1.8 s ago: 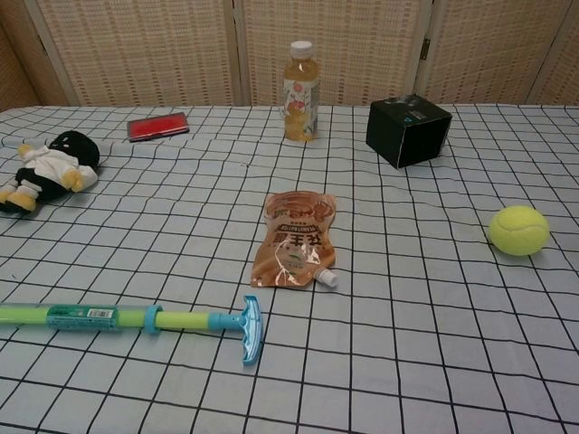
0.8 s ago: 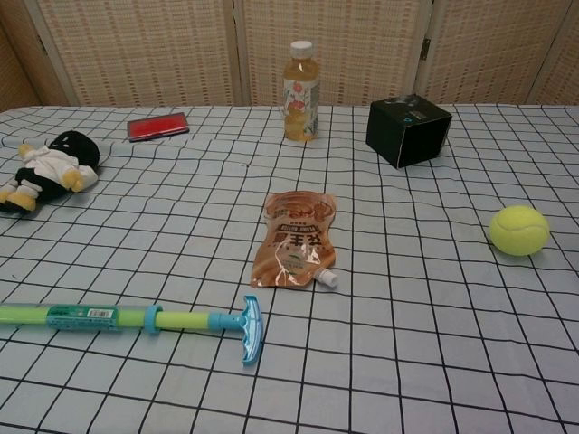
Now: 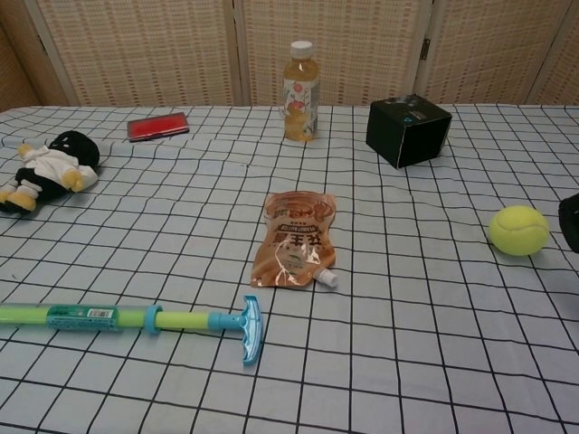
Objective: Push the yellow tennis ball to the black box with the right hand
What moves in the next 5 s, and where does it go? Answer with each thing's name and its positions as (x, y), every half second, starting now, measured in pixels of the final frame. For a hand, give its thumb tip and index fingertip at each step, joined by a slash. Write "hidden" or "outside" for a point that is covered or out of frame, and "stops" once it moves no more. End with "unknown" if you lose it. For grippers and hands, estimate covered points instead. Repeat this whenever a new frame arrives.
yellow tennis ball: (518, 231) (518, 231) (518, 231) (512, 226) (498, 216) (480, 209) (468, 203) (453, 197) (456, 197) (456, 185) (454, 179)
right robot hand: (577, 249)/(576, 250) (577, 271)/(563, 270) (577, 277)/(558, 275) (563, 269)/(545, 266) (543, 258)/(526, 254) (523, 246)/(507, 242) (508, 237)/(494, 232) (484, 239)/(470, 234) (459, 232)/(446, 228) (459, 222)/(448, 218) (473, 216)/(461, 212)

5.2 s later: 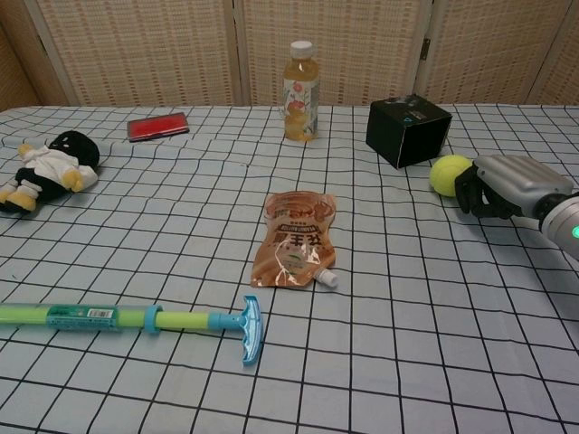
yellow tennis ball: (453, 176) (449, 171) (444, 165) (445, 161) (447, 160) (446, 158) (443, 157) (441, 156) (435, 153) (425, 146) (403, 131)
right robot hand: (479, 213)/(466, 210) (475, 209)/(463, 205) (471, 199)/(460, 196) (474, 192)/(463, 190) (482, 190)/(472, 189) (483, 185)/(473, 184) (481, 182)/(471, 181) (474, 181)/(459, 178) (466, 177)/(446, 169) (451, 178)/(435, 154) (444, 190)/(421, 129)

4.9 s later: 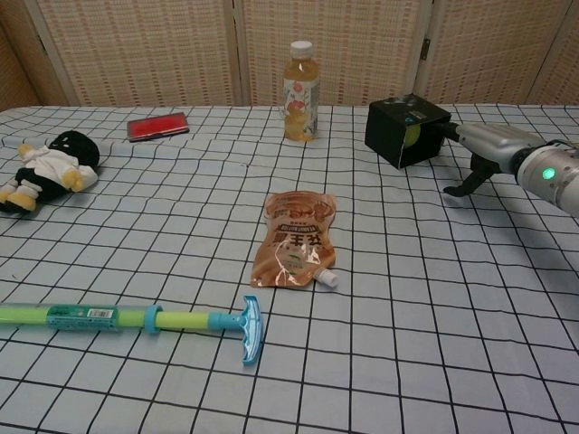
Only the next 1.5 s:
right robot hand: (443, 190)/(420, 129) (447, 188)/(427, 127) (474, 169)/(461, 129) outside

